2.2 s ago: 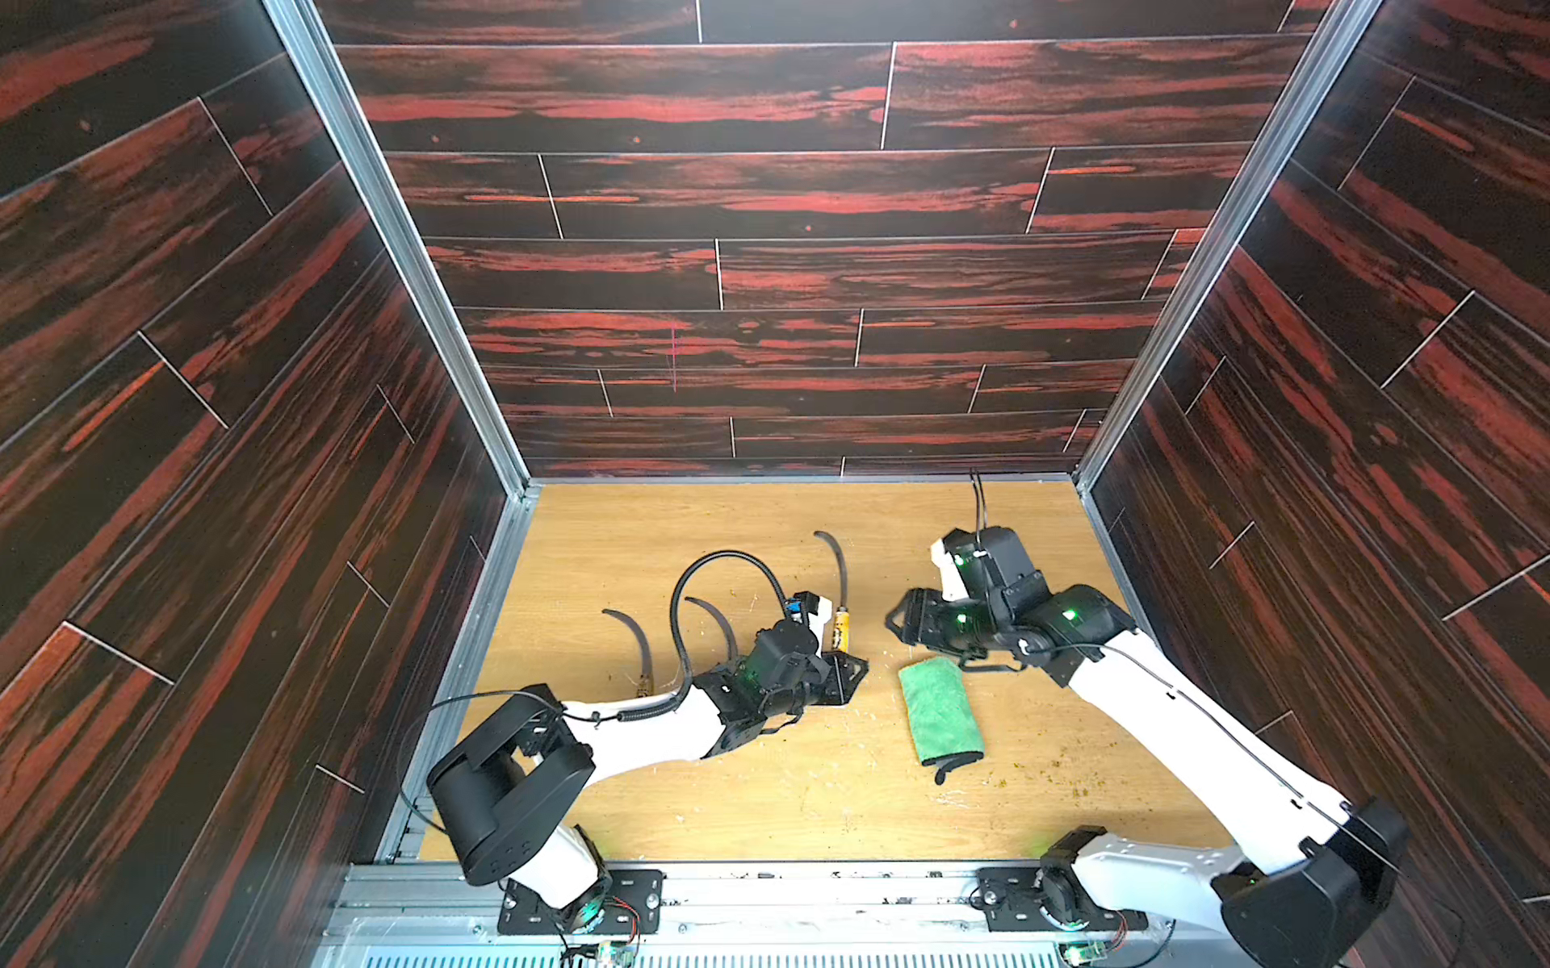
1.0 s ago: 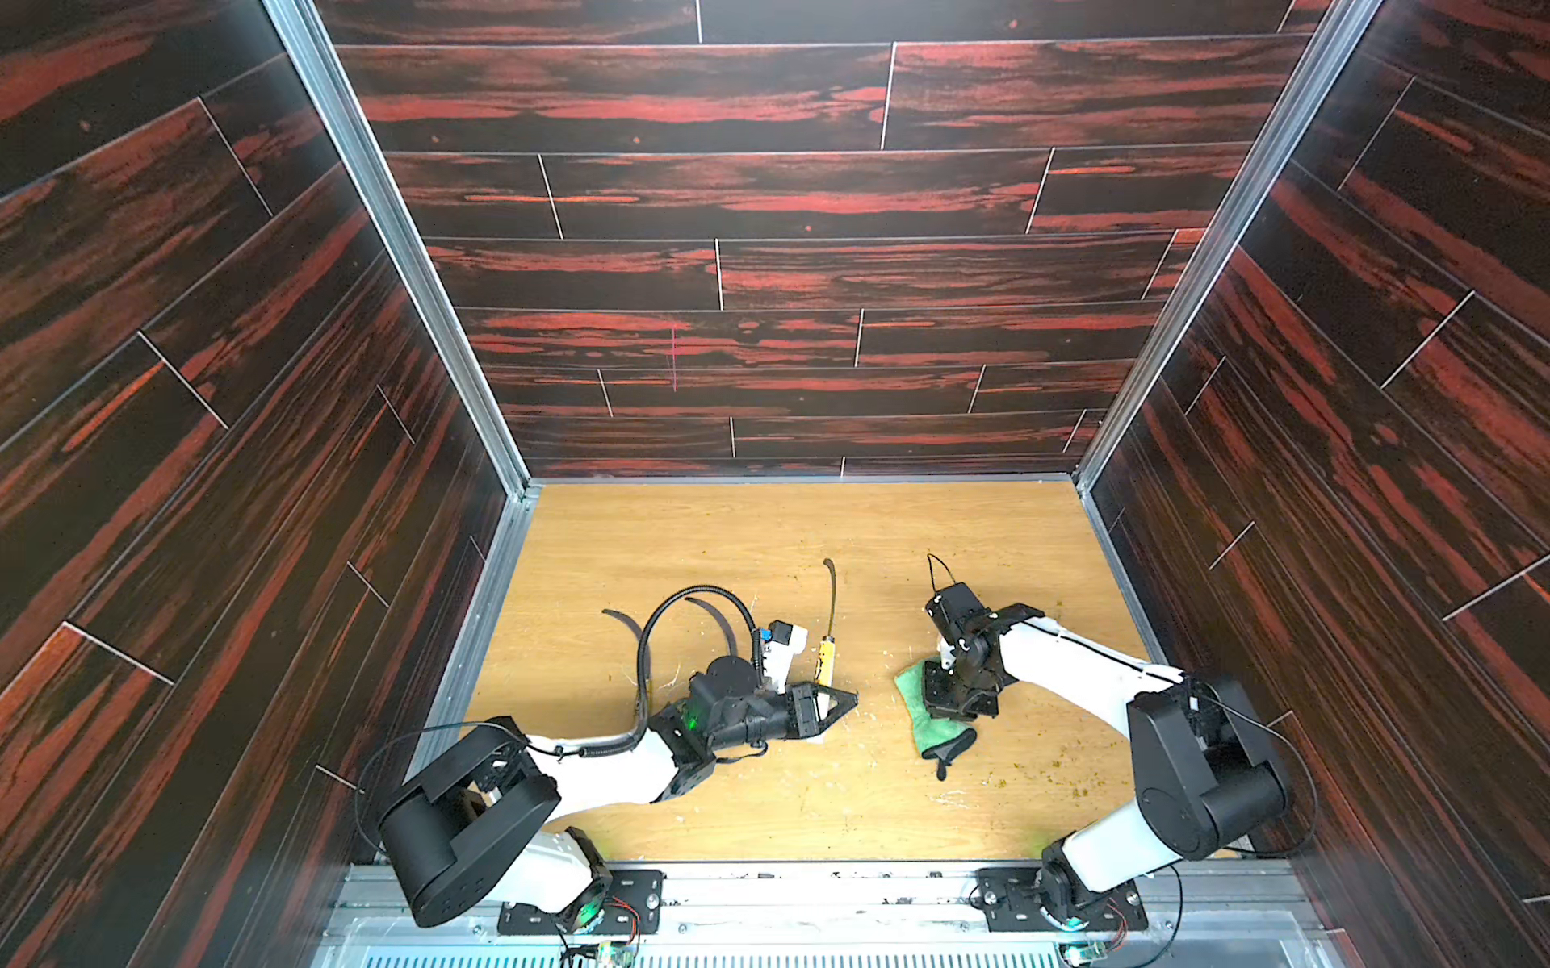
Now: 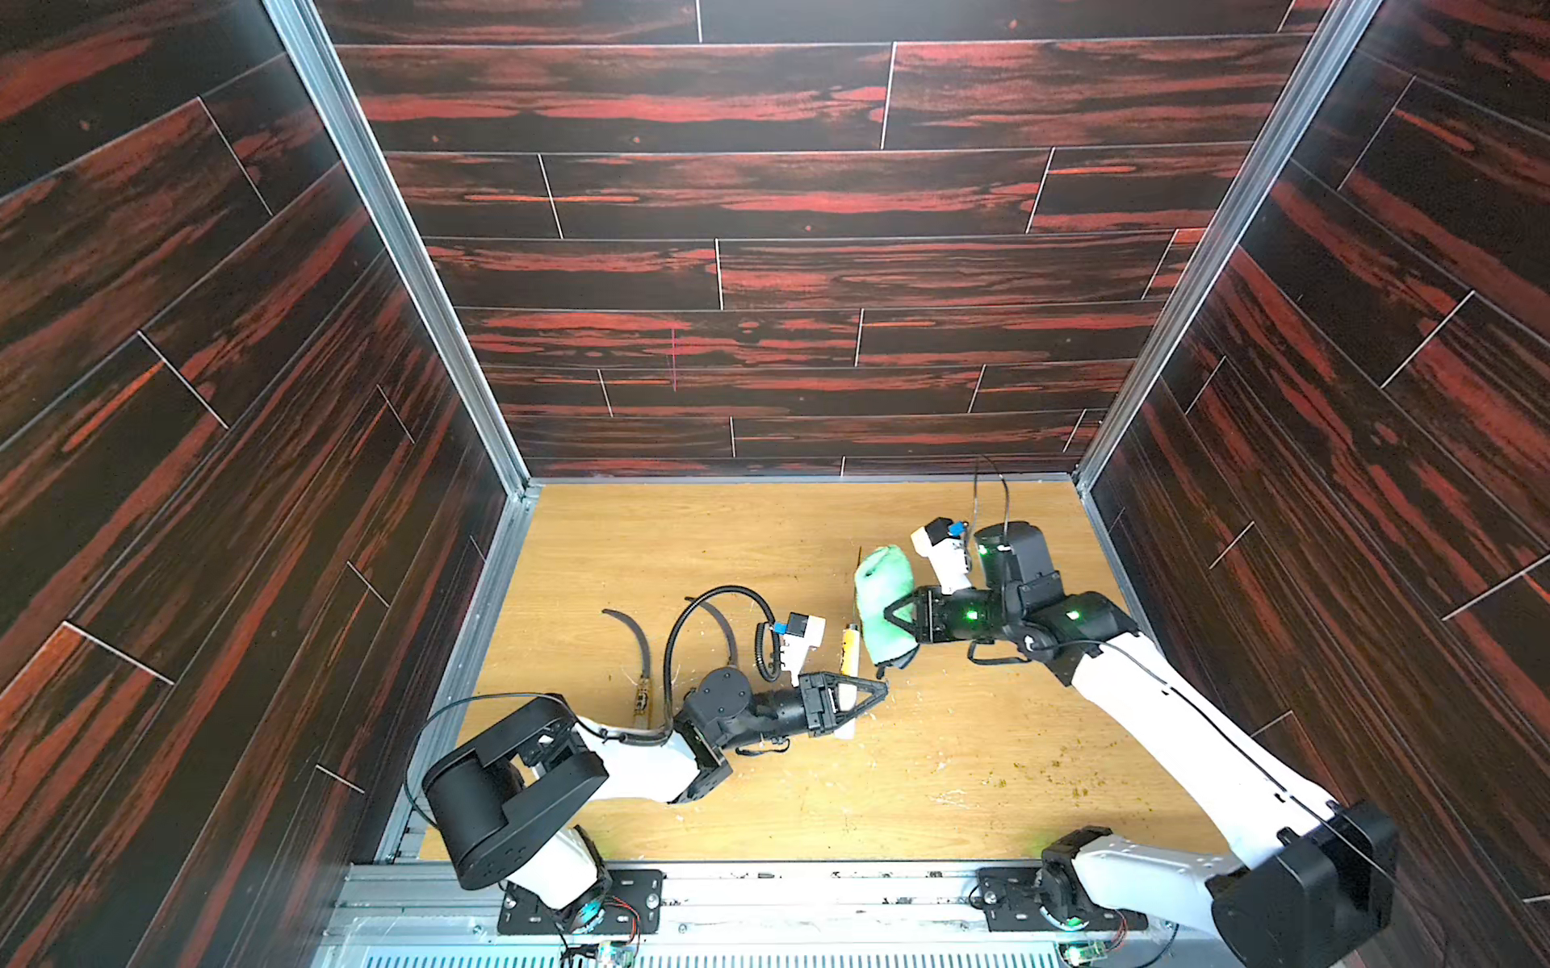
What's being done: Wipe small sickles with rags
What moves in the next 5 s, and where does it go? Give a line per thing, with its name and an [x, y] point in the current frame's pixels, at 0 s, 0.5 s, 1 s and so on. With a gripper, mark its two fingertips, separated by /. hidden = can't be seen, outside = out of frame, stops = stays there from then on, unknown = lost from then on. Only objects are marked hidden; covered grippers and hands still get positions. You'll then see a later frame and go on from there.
green rag: [886, 605] [873, 587] [859, 569] [851, 551] [884, 557] [889, 561] [861, 582] [850, 561] [867, 559] [869, 576] [857, 563]
robot's right gripper: [884, 613]/[888, 614] [864, 613]/[867, 613] [845, 588]/[848, 588] [850, 549]/[853, 549] [882, 563]/[885, 564] [913, 554]/[916, 554] [860, 598]/[863, 597] [856, 568]/[859, 568] [873, 564]/[876, 564] [877, 585]/[880, 584] [853, 574]/[856, 574]

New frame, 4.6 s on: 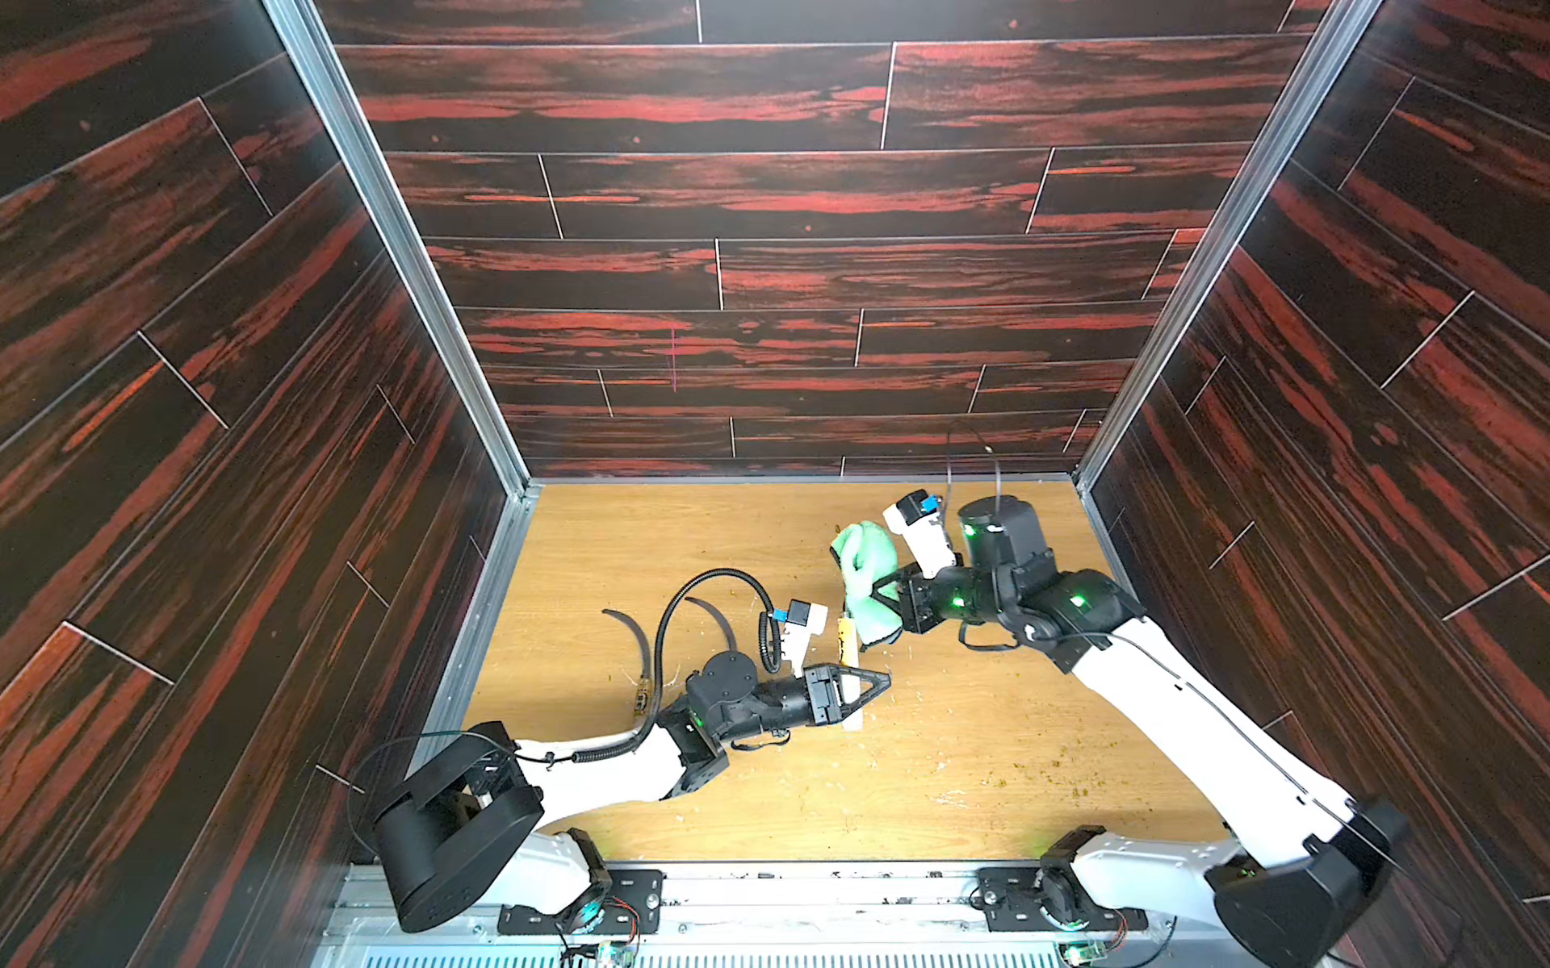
green rag: [869, 581] [852, 557] [862, 535] [900, 528] [897, 530] [876, 532] [857, 532] [899, 549] [862, 564] [853, 560] [864, 545]
robot's left gripper: [884, 680]/[888, 679] [891, 675]/[895, 673] [898, 690]/[902, 690] [899, 690]/[902, 691] [914, 680]/[915, 679] [913, 667]/[913, 664] [898, 678]/[901, 675] [887, 676]/[889, 675] stops
robot's right gripper: [870, 589]/[874, 588] [854, 559]/[857, 558] [868, 537]/[870, 537] [900, 555]/[903, 556] [899, 536]/[902, 536] [871, 521]/[874, 521] [862, 538]/[865, 539] [896, 553]/[899, 553] [864, 578]/[866, 577] [842, 566]/[845, 565] [866, 549]/[869, 548]

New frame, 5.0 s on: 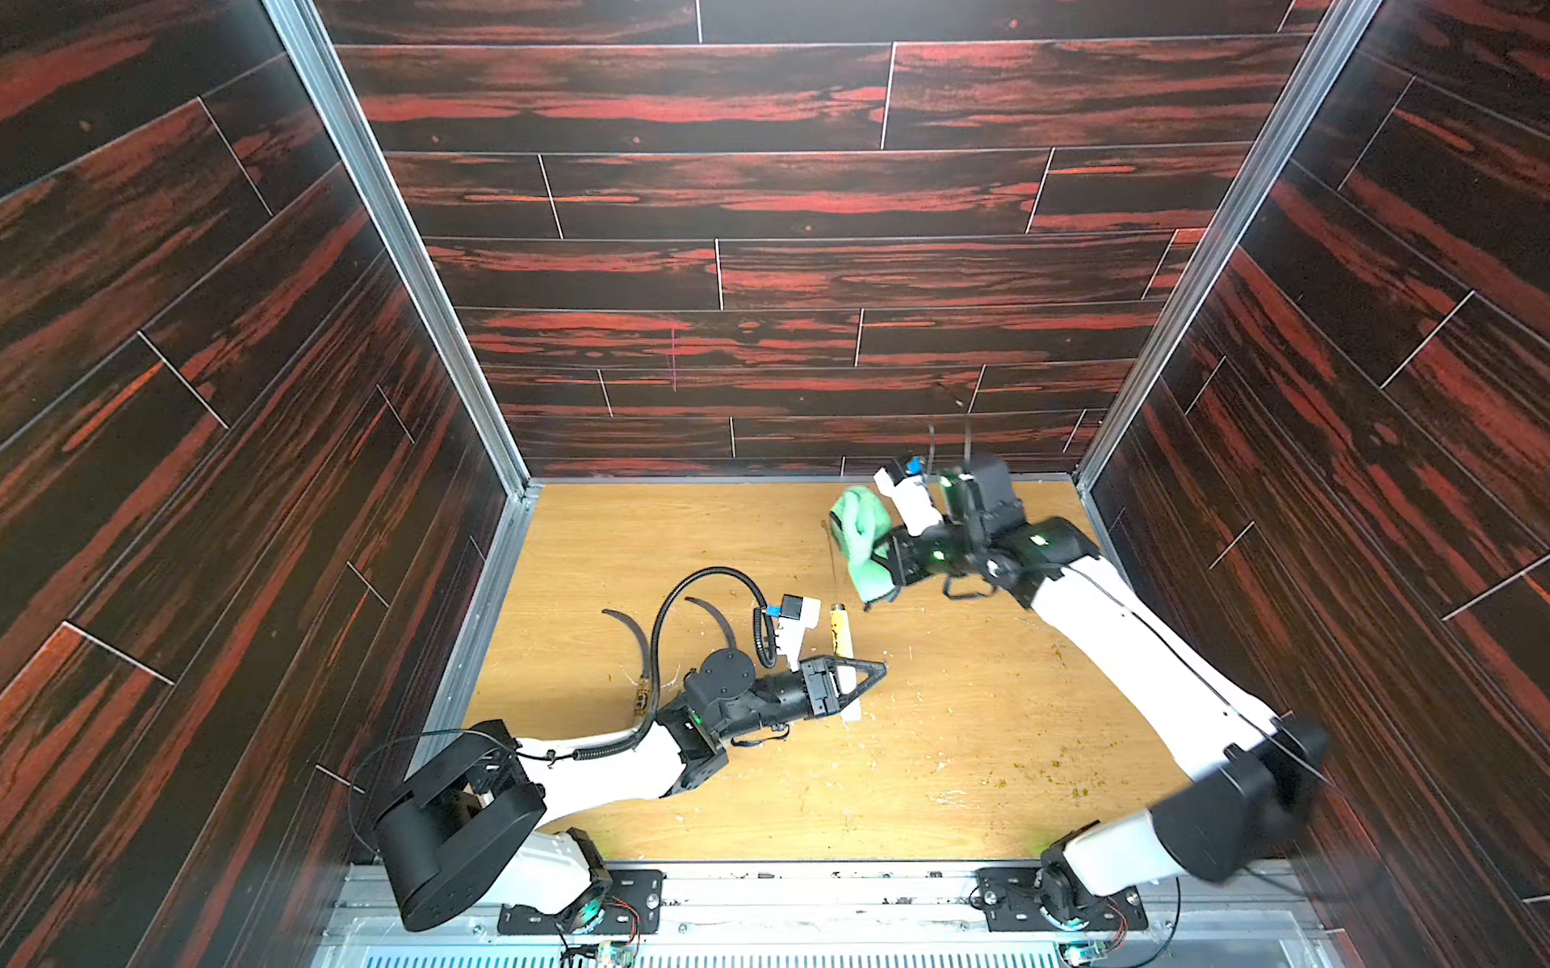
green rag: [865, 544] [870, 566] [856, 570] [848, 559] [851, 554] [878, 561] [904, 569] [946, 602] [986, 639] stops
small sickle with yellow-labelled pale handle: [840, 617] [850, 613] [846, 627] [840, 637] [838, 642] [844, 636] [850, 631] [866, 623] [879, 620] [865, 638] [859, 645]
robot's left gripper: [878, 668]/[882, 667] [879, 662]/[887, 662] [851, 704]/[862, 706] [827, 720]/[838, 724] [827, 735]/[838, 739] [848, 719]/[857, 726] [846, 702]/[856, 709] [857, 683]/[870, 688] [866, 667]/[879, 671] [855, 683]/[868, 687] [851, 691]/[864, 695]
robot's right gripper: [869, 551]/[873, 550] [872, 580]/[876, 579] [859, 610]/[863, 609] [851, 576]/[855, 575] [840, 562]/[843, 561] [869, 548]/[872, 548] [896, 571]/[900, 572] [964, 616]/[967, 617] [992, 642]/[996, 644] stops

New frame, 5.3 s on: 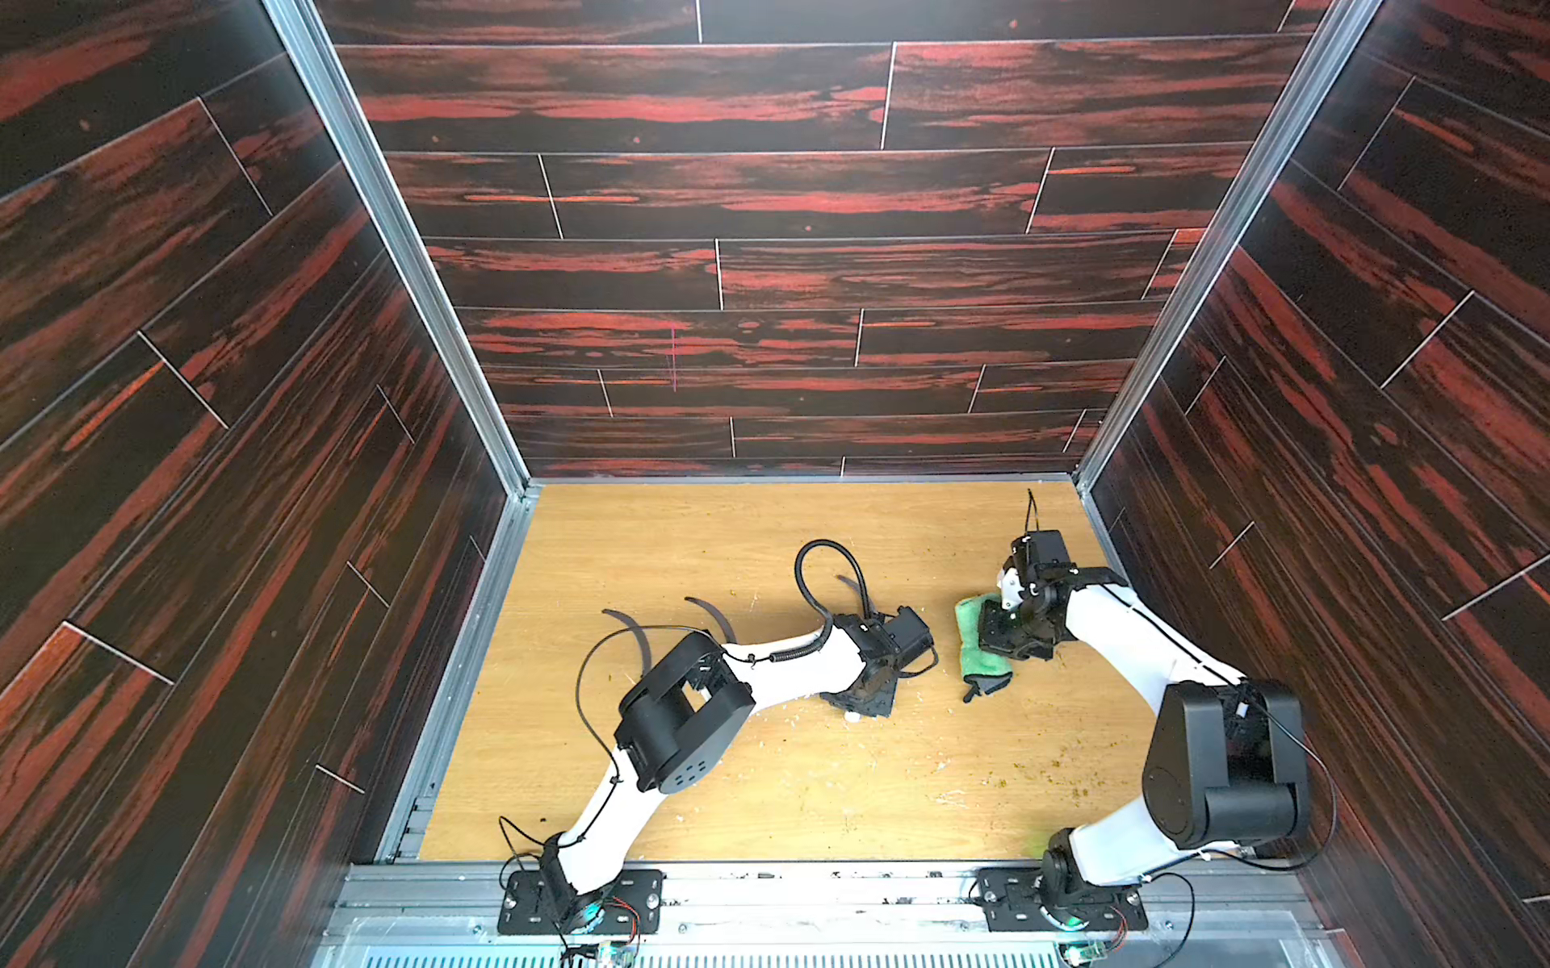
green rag: [983, 644] [981, 646] [981, 646] [981, 641] [979, 643] [976, 651] [971, 653] [966, 653] [965, 653] [964, 653] [952, 643]
small sickle with wooden handle: [722, 670] [722, 670] [722, 670] [722, 670] [722, 670] [722, 670] [722, 670] [722, 670] [722, 670] [752, 670] [803, 668]
robot's left gripper: [852, 698]/[864, 701] [854, 698]/[866, 702] [854, 699]/[872, 704] [849, 695]/[877, 702] [828, 658]/[866, 666] [727, 692]/[771, 694] [700, 720]/[741, 719] [712, 726]/[735, 725] [715, 736]/[738, 735] [726, 735]/[739, 735] [792, 738]/[804, 744]

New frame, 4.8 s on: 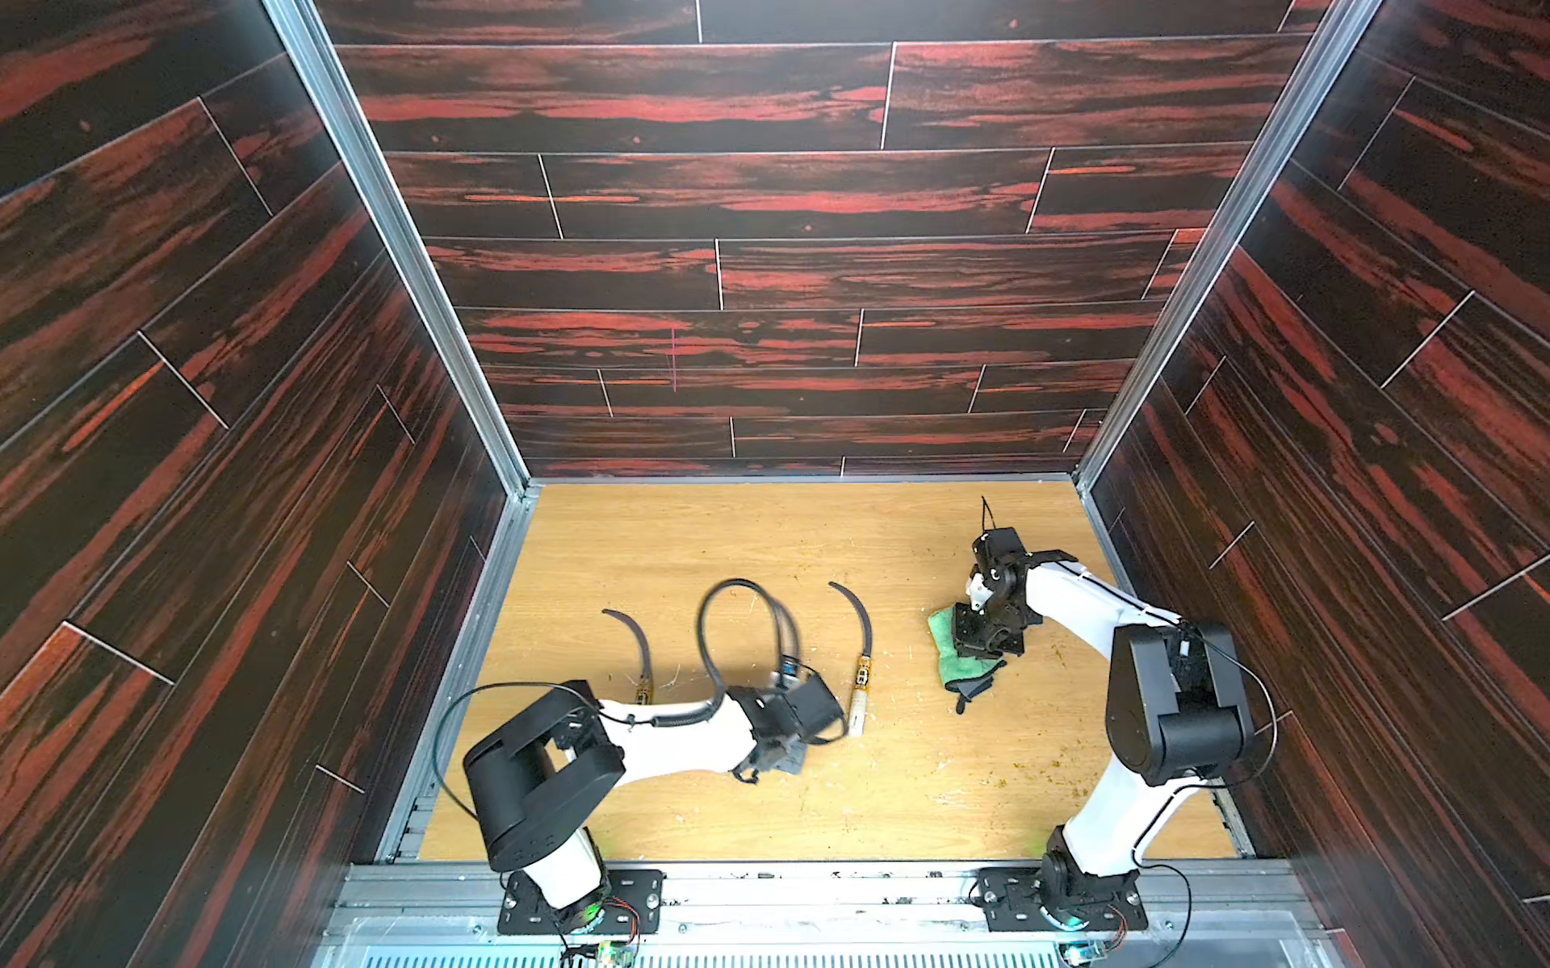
green rag: [964, 653] [929, 631] [886, 628] [870, 623] [841, 634] [819, 659] [803, 686] [803, 691] [811, 676] stops
small sickle with wooden handle: [782, 670] [824, 665] [824, 665] [816, 677] [812, 686] [806, 690] [802, 694] [798, 699] stops
robot's right gripper: [961, 654]/[965, 656] [927, 630]/[930, 631] [888, 631]/[892, 632] [874, 625]/[878, 625] [839, 643]/[843, 643] [818, 664]/[821, 664] [794, 698]/[797, 699] [797, 707]/[800, 708] [833, 662]/[837, 662] [800, 711]/[803, 711] [797, 727]/[800, 727]

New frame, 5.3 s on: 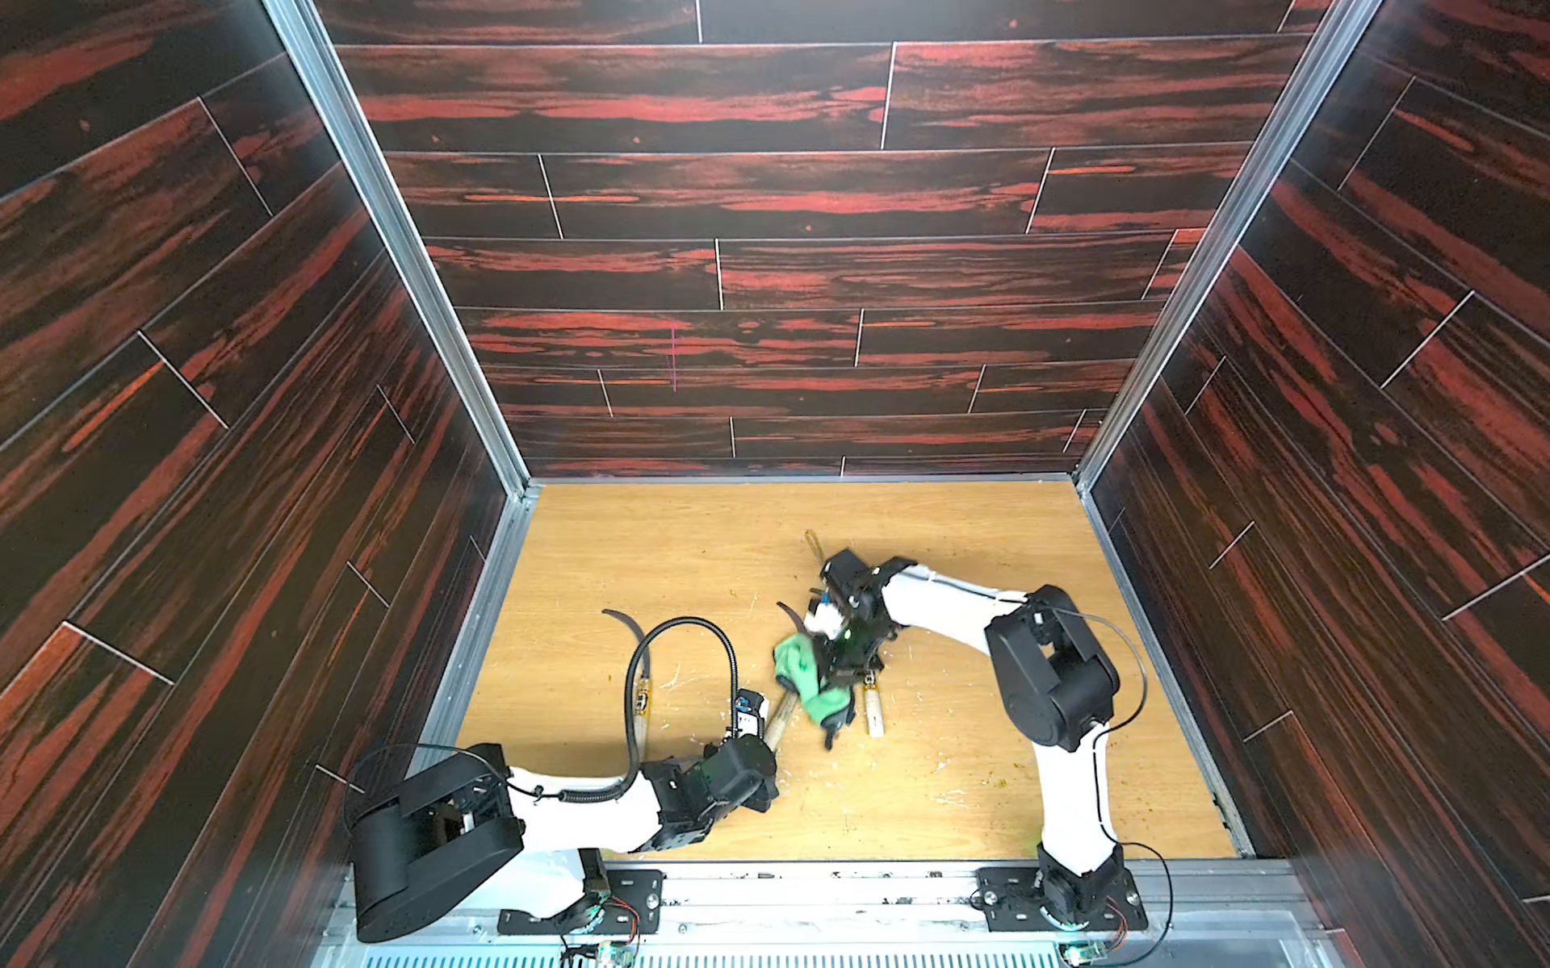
green rag: [811, 682] [805, 672] [789, 709] [789, 663] [805, 620] [832, 605] [834, 606] [806, 646] [799, 675] [802, 627] [814, 586]
robot's right gripper: [819, 691]/[822, 692] [817, 664]/[820, 663] [785, 732]/[789, 732] [796, 651]/[799, 652] [805, 626]/[808, 626] [836, 610]/[839, 611] [838, 611]/[841, 611] [807, 651]/[810, 651] [802, 682]/[805, 682] [808, 631]/[811, 632] [817, 588]/[820, 589]

